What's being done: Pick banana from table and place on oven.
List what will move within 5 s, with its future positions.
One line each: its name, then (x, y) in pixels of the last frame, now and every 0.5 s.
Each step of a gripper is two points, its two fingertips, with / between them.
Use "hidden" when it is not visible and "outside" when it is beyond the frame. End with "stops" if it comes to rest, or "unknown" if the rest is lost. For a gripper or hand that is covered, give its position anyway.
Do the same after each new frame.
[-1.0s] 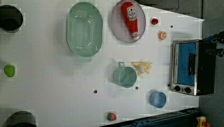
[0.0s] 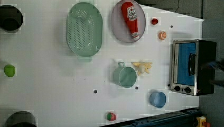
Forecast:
peeled yellow toy banana: (142, 68) (142, 68) (142, 68) (142, 69) (144, 68) (150, 64) (176, 59) (212, 48) (212, 61) (207, 67) (210, 65)
black robot gripper: (202, 66)/(209, 82) (162, 67)/(172, 78) (149, 63)/(158, 74) (139, 67)/(147, 76) (139, 68)/(144, 73) (145, 64)/(151, 69) (171, 59)/(177, 64) (210, 48)/(216, 54) (209, 61)/(214, 67) (203, 66)/(209, 71) (205, 62)/(211, 71)

